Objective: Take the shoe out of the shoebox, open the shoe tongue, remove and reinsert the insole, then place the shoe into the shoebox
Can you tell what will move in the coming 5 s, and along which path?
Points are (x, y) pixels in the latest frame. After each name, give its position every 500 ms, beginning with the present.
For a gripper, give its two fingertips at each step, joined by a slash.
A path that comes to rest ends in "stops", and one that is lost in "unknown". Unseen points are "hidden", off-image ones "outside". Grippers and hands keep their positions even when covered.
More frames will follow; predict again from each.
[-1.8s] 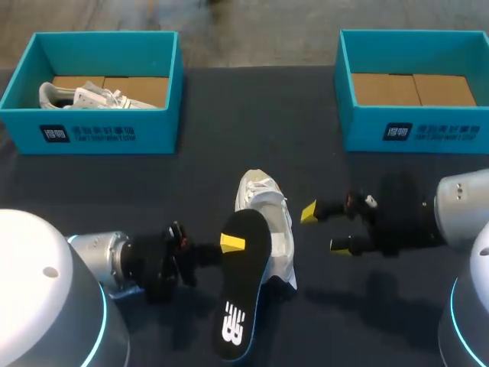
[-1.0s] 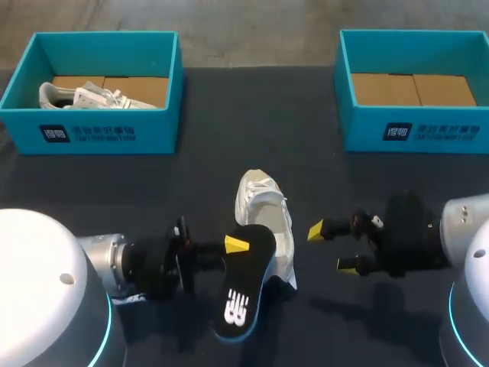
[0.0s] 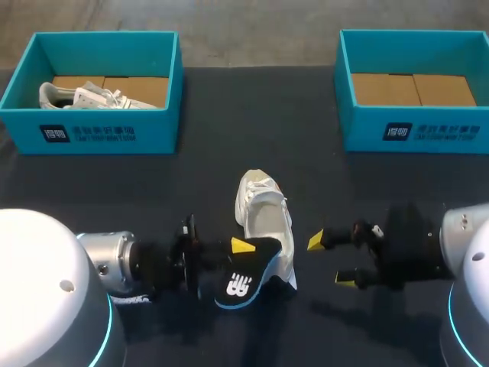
black insole with white logo: (248, 271) (253, 281) (258, 278) (251, 264) (244, 259) (251, 255) (258, 251) (263, 247) (264, 248) (267, 253) (269, 264)
robot's left gripper: (254, 250)/(255, 253) (261, 259)/(261, 262) (267, 259)/(267, 262) (263, 251)/(264, 254) (255, 249)/(255, 252) (261, 245)/(261, 248) (262, 244)/(262, 247) (266, 242)/(266, 245) (267, 240)/(267, 243) (266, 241)/(266, 243) (264, 235)/(264, 249)
robot's right gripper: (310, 247)/(335, 276) (311, 256)/(332, 286) (303, 253)/(322, 283) (299, 253)/(317, 283) stops

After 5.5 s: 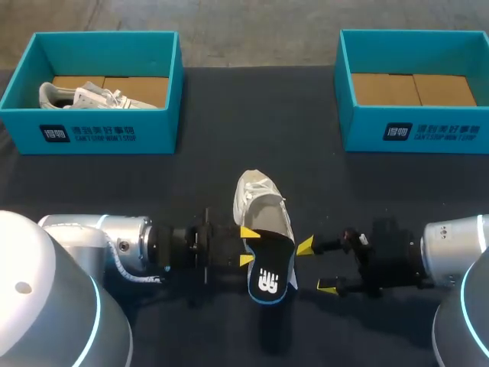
black insole with white logo: (270, 263) (270, 255) (267, 248) (270, 245) (270, 249) (270, 249) (268, 239) (269, 230) (270, 234) (269, 233) (268, 230)
robot's left gripper: (260, 237)/(260, 253) (260, 247)/(260, 249) (256, 242)/(256, 244) (261, 240)/(261, 242) (261, 233)/(261, 248) (263, 237)/(262, 253) (262, 243)/(262, 245) (265, 240)/(265, 242) (268, 234)/(268, 246) (268, 238)/(267, 252) (265, 244)/(265, 246)

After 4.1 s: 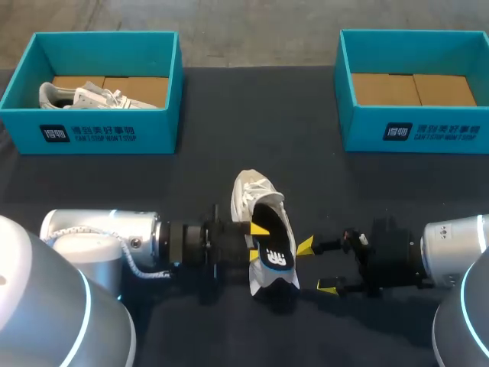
robot's left gripper: (269, 234)/(268, 248) (268, 239)/(267, 252) (264, 246)/(264, 248) (265, 241)/(265, 243) (267, 233)/(268, 247) (267, 241)/(267, 248) (265, 242)/(265, 244) (269, 239)/(269, 240) (269, 232)/(270, 249) (270, 244)/(270, 245) (270, 242)/(270, 242)

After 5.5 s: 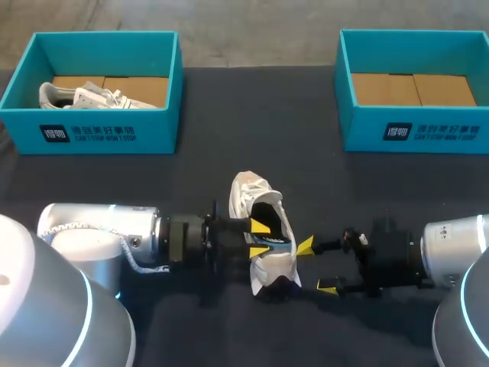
robot's left gripper: (269, 231)/(268, 244) (265, 236)/(264, 244) (266, 240)/(266, 241) (266, 230)/(260, 253) (261, 216)/(253, 233) (255, 226)/(255, 227) (259, 231)/(258, 231) (262, 231)/(261, 231) (268, 239)/(267, 239) (268, 249)/(267, 249) (263, 263)/(263, 263)
robot's right gripper: (298, 253)/(317, 283) (298, 253)/(317, 283) (298, 253)/(317, 283) (298, 253)/(317, 283) (301, 249)/(320, 279) (324, 247)/(345, 275) (349, 249)/(370, 277) (365, 247)/(386, 276) (376, 256)/(399, 285) (392, 256)/(414, 286) (393, 257)/(415, 287)

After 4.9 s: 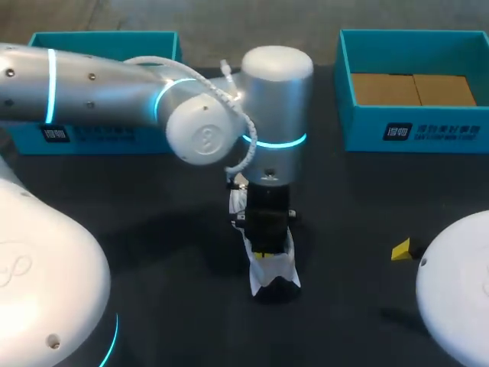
robot's left gripper: (263, 260)/(262, 260) (272, 267)/(271, 267) (274, 251)/(274, 252) (274, 266)/(273, 266) (279, 257)/(278, 257) (275, 242)/(275, 242) (276, 235)/(264, 236) (286, 231)/(254, 234) (287, 222)/(249, 227) (282, 219)/(244, 227) (284, 213)/(244, 222)

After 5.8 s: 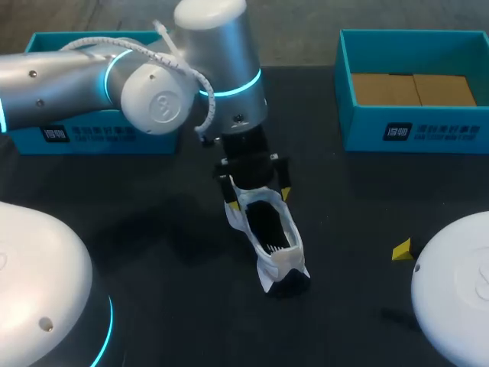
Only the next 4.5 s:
robot's left gripper: (280, 196)/(241, 207) (270, 183)/(233, 195) (262, 185)/(250, 189) (271, 198)/(260, 201) (269, 218)/(258, 221) (274, 212)/(262, 215) (280, 212)/(266, 216) (279, 203)/(239, 220) (280, 202)/(239, 221) (277, 209)/(247, 237)

